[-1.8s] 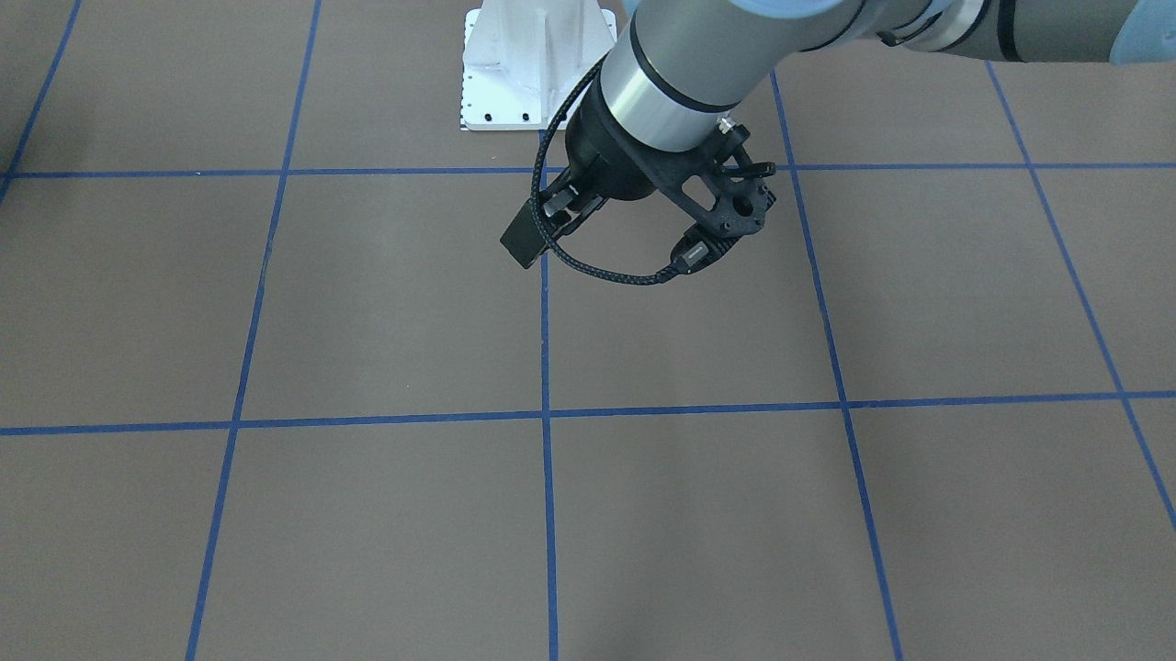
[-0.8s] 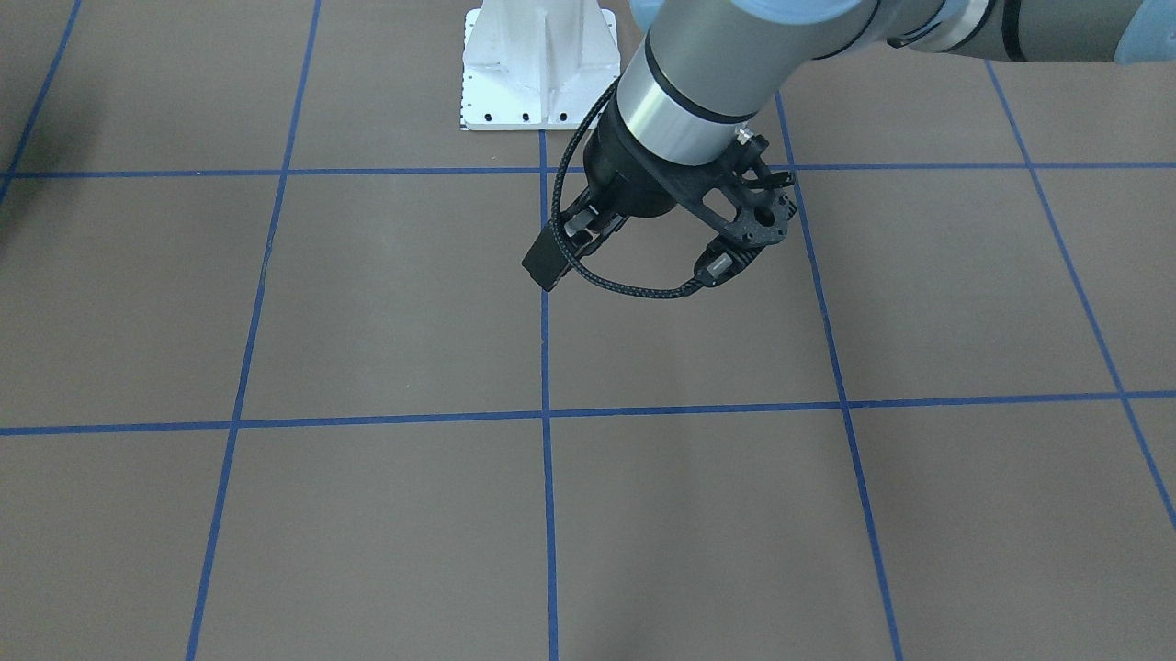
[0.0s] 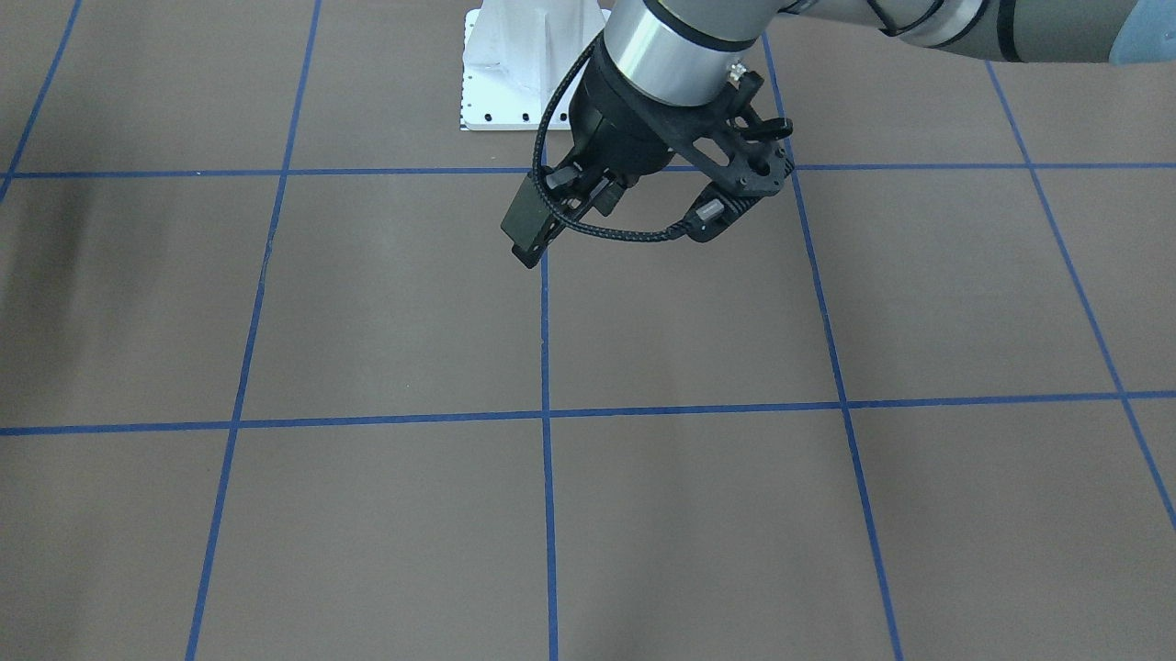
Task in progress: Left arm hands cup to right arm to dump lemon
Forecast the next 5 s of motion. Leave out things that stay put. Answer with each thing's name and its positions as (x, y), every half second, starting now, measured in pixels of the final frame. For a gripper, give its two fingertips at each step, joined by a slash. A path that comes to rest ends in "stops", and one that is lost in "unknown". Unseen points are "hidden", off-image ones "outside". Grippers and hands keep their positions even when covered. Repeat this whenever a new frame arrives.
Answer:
white HOME mug: hidden hidden hidden (304, 321) (367, 281) (406, 255) (421, 242) (435, 230) (439, 226) stops
robot's left gripper: (596, 211)/(527, 257) (584, 218)/(509, 254) (568, 213)/(491, 244) (546, 198)/(468, 228) (537, 192)/(459, 219) (540, 200)/(460, 221) (541, 207)/(468, 224) (520, 194)/(451, 209) (512, 195)/(450, 208) (505, 196)/(450, 207) (498, 201)/(456, 209)
robot's right gripper: outside (37, 382)/outside (210, 361)/(129, 406) (351, 314)/(286, 356) (399, 275)/(343, 320) (448, 229)/(395, 278) (455, 222)/(401, 271) (459, 219)/(406, 269) stops

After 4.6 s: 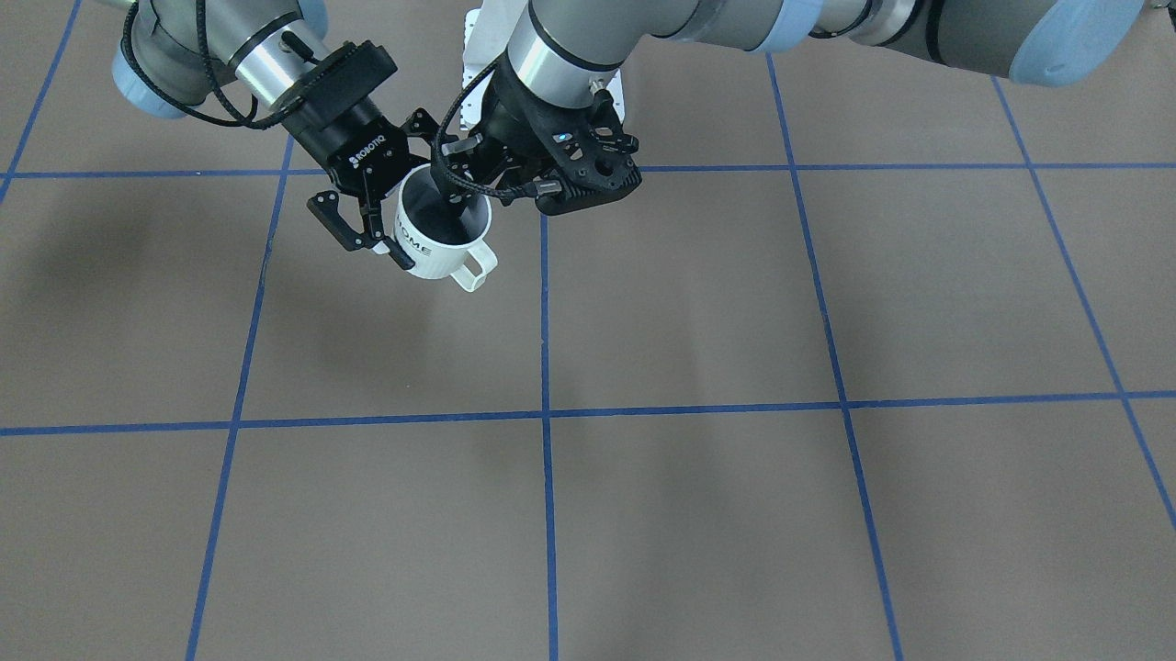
white HOME mug: (443, 224) (443, 224) (443, 224) (442, 224) (441, 224) (443, 225) (447, 227) (451, 228) (473, 240) (520, 265) (604, 279)
robot's left gripper: (502, 197)/(452, 208) (497, 202)/(457, 210) (491, 203)/(460, 210) (488, 211)/(466, 215) (481, 213)/(471, 216) (479, 213)/(474, 214) (478, 212)/(474, 213) (484, 213)/(480, 214) (507, 221)/(503, 222) (557, 251)/(553, 252) (672, 285)/(668, 286)
robot's right gripper: (467, 214)/(415, 265) (468, 215)/(414, 266) (468, 215)/(415, 266) (468, 215)/(415, 266) (468, 216)/(414, 267) (467, 213)/(409, 268) (465, 216)/(406, 271) (462, 219)/(403, 273) (460, 222)/(400, 276) (416, 262)/(346, 311) (277, 328)/(182, 371)

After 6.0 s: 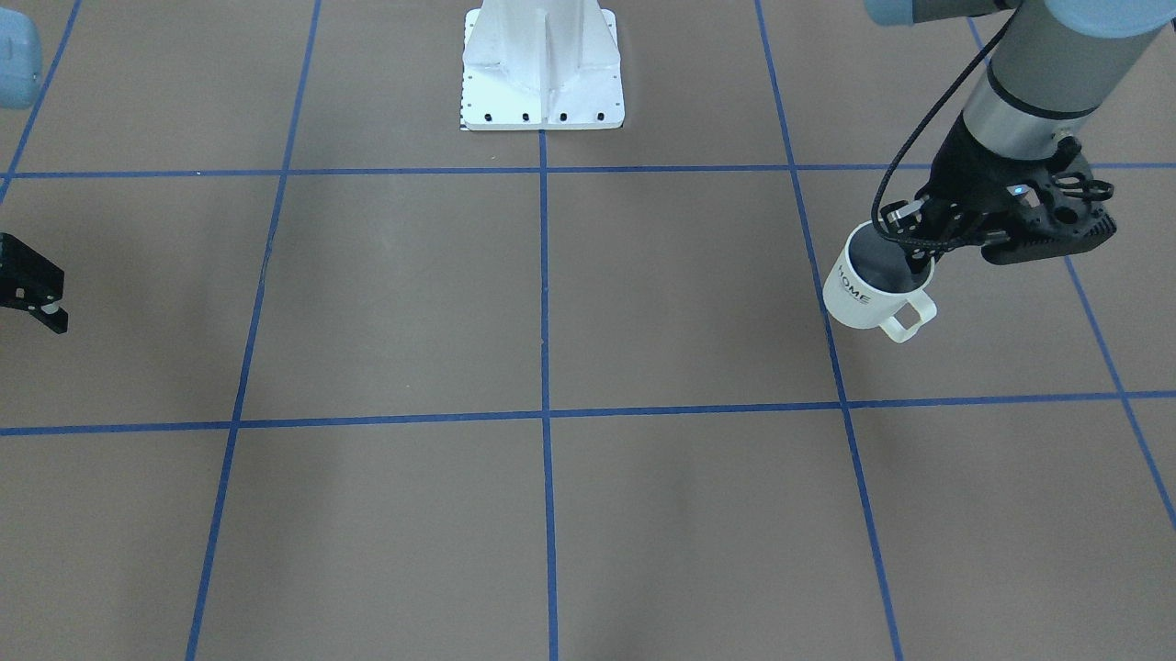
white HOME mug: (876, 279) (900, 276) (923, 272) (946, 268) (952, 270) stops
robot's left gripper: (922, 264)/(918, 264) (965, 251)/(961, 251) (990, 248)/(986, 248) (982, 261)/(979, 261) (987, 262)/(983, 262) (990, 272)/(986, 272) (1012, 273)/(970, 273) (1054, 264)/(989, 263) (1172, 249)/(1096, 243) outside/(1153, 231) outside
robot's right gripper: (56, 322)/outside outside outside outside outside outside outside outside outside outside outside

